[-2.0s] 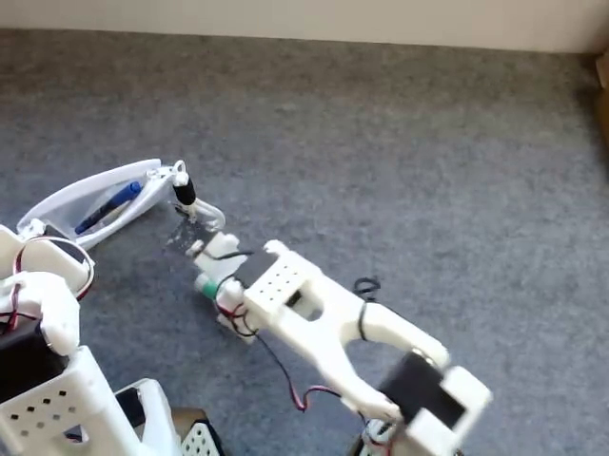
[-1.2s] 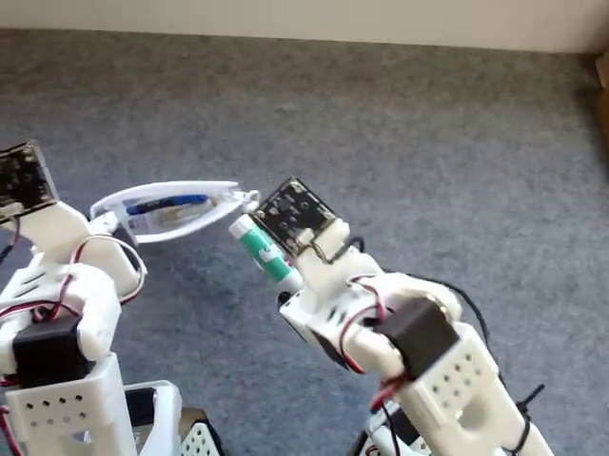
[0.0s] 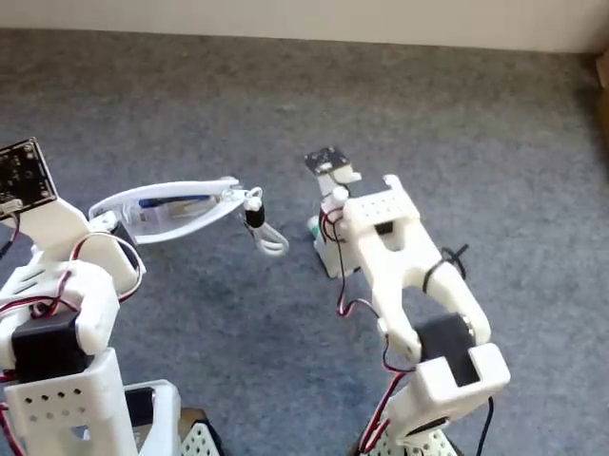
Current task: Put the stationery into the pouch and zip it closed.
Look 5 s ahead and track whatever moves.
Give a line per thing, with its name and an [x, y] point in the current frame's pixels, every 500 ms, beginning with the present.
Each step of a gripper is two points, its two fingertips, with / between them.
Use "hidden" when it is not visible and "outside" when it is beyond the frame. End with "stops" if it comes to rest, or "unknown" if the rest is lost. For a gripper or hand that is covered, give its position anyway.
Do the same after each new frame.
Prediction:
green and white glue stick: [322, 237] [328, 238] [335, 239] [342, 239] [330, 236] [318, 229] [307, 210] [293, 193] [237, 191] [211, 200] [184, 209]
right gripper: [317, 249]/[337, 240] [320, 244]/[343, 236] [324, 239]/[350, 232] [327, 235]/[356, 228] [319, 235]/[341, 228] [304, 226]/[327, 218] [290, 205]/[316, 198] [275, 187]/[304, 185] [219, 184]/[256, 180] [199, 188]/[233, 176] [179, 192]/[210, 172]

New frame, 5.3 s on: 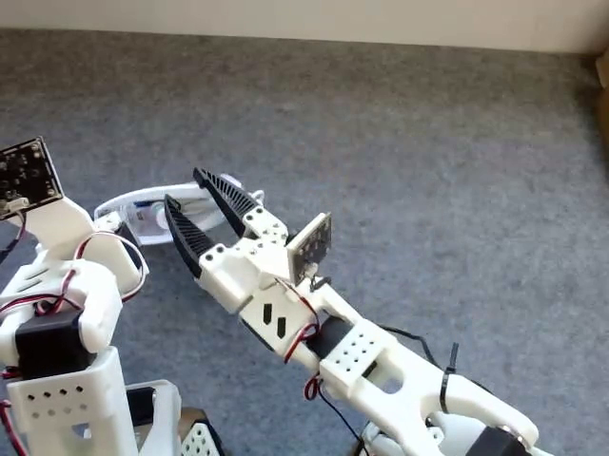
clear zip pouch with white trim: [170, 209] [170, 209] [170, 209] [170, 209] [170, 209] [170, 209] [170, 209] [170, 209] [181, 211] [195, 214] [213, 211]
green and white glue stick: [168, 214] [177, 208] [178, 208] [178, 208] [178, 208] [178, 208] [178, 208] [178, 208] [185, 210] [194, 211] [209, 211]
left gripper: [105, 219]/[110, 220] [105, 219]/[110, 220] [105, 219]/[110, 220] [105, 219]/[110, 220] [105, 219]/[110, 220] [105, 219]/[110, 220] [105, 219]/[110, 220] [105, 219]/[110, 220] [118, 217]/[135, 217] [135, 214]/[166, 214] [166, 212]/[209, 217]
right gripper: [167, 195]/[196, 169] [183, 209]/[211, 180] [249, 197]/[280, 180] [248, 217]/[278, 201] [244, 209]/[273, 196] [242, 208]/[266, 194] [243, 209]/[264, 197] [243, 209]/[262, 201] [249, 236]/[266, 228] [255, 269]/[271, 262] [260, 297]/[276, 289]

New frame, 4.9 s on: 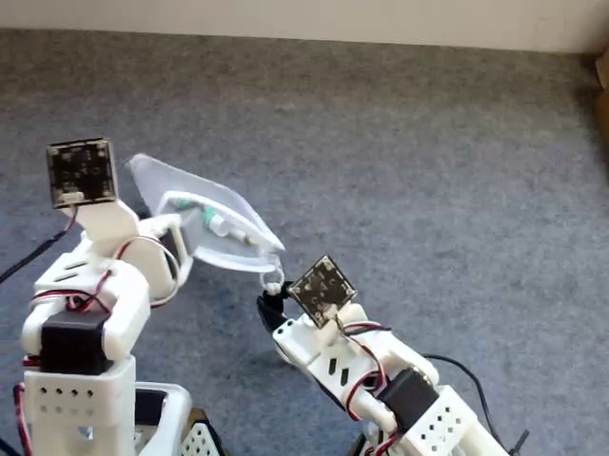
clear zip pouch with white trim: [207, 216] [238, 195] [268, 203] [299, 211] [299, 208] [303, 206] [309, 206] [313, 206] stops
green and white glue stick: [202, 213] [236, 206] [287, 228] [339, 250] [343, 249] [345, 249] [343, 254] [344, 256] [348, 255] [354, 253] [359, 251]
left gripper: [148, 211]/[190, 211] [234, 218]/[282, 243] [252, 230]/[292, 262] [269, 242]/[303, 281] [243, 225]/[282, 263] [198, 210]/[240, 246] [235, 222]/[264, 266] [263, 237]/[279, 281] [279, 248]/[288, 284] [290, 256]/[294, 281] [301, 264]/[301, 277]
right gripper: [260, 295]/[275, 289] [261, 301]/[278, 292] [263, 304]/[279, 295] [265, 307]/[281, 298] [277, 297]/[293, 290] [292, 300]/[307, 293] [301, 308]/[316, 300] [316, 308]/[331, 301] [325, 306]/[339, 299] stops

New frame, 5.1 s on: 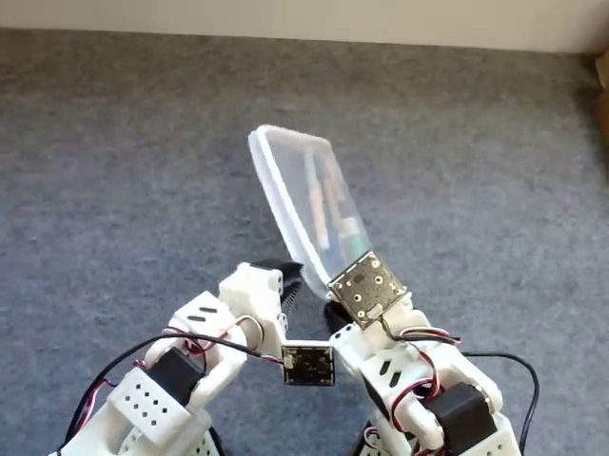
clear zip pouch with white trim: [314, 211] [324, 216] [335, 196] [331, 203] [329, 210] [328, 215] [324, 242] [333, 239] [307, 213] [294, 203] [289, 201]
green and white glue stick: [360, 251] [379, 237] [379, 232] [378, 239] [378, 241] [378, 242] [371, 276] [388, 247] [349, 196] [317, 174] [310, 171]
left gripper: [304, 265]/[303, 276] [306, 275]/[304, 280] [259, 245]/[260, 250] [278, 229]/[296, 274] [299, 241]/[309, 284] [318, 256]/[323, 296] [321, 271]/[322, 313] [321, 276]/[316, 289] [285, 245]/[285, 258] [270, 235]/[274, 251] [266, 232]/[268, 247]
right gripper: [326, 305]/[341, 297] [341, 296]/[357, 291] [366, 269]/[383, 265] [367, 283]/[383, 277] [354, 303]/[369, 296] [345, 315]/[361, 308] [329, 348]/[344, 339] [334, 340]/[348, 332] [341, 290]/[357, 283] [332, 272]/[348, 263] [333, 262]/[351, 251]

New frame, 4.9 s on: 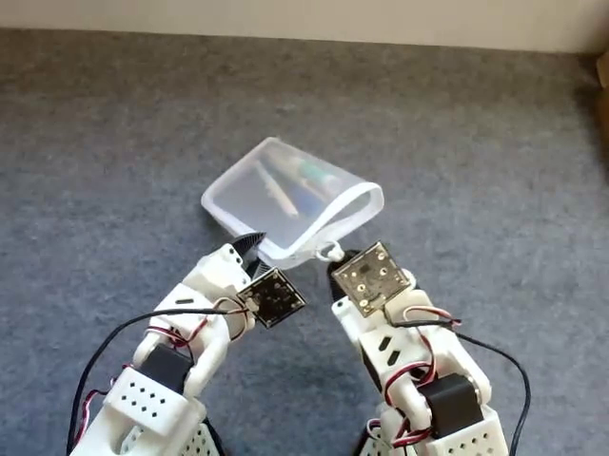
clear zip pouch with white trim: [289, 201] [288, 200] [286, 199] [284, 198] [282, 197] [285, 198] [305, 209] [322, 219] [323, 220] [328, 234] [329, 237]
green and white glue stick: [310, 171] [308, 171] [305, 170] [304, 170] [303, 170] [304, 173] [315, 188] [325, 201] [326, 201] [344, 218] [345, 223]
left gripper: [266, 233]/[268, 247] [265, 231]/[267, 246] [264, 230]/[266, 244] [262, 229]/[264, 243] [259, 228]/[262, 242] [249, 226]/[252, 239] [208, 221]/[211, 229] [176, 221]/[179, 224] [178, 229]/[181, 231] [175, 218]/[179, 220] [174, 214]/[178, 216]
right gripper: [330, 264]/[348, 253] [344, 252]/[363, 242] [359, 241]/[377, 231] [370, 231]/[388, 222] [381, 221]/[399, 213] [393, 213]/[411, 206] [408, 209]/[426, 204] [420, 207]/[439, 204] [423, 207]/[446, 204] [426, 206]/[457, 200] [403, 211]/[428, 206]

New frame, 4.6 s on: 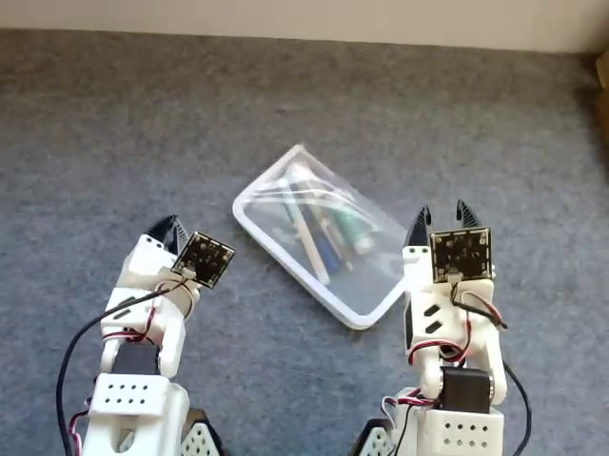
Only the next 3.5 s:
left gripper: [174, 215]/[178, 217] [174, 214]/[178, 216] [174, 213]/[178, 215] [173, 215]/[177, 217] [170, 219]/[174, 222] [166, 224]/[171, 228] [164, 287]/[169, 290] [164, 308]/[168, 311]
right gripper: [426, 205]/[460, 199] [397, 213]/[420, 208] [368, 220]/[381, 216] [356, 236]/[363, 233] [369, 264]/[375, 262] [381, 293]/[388, 291] [380, 312]/[386, 310] [379, 317]/[385, 315]

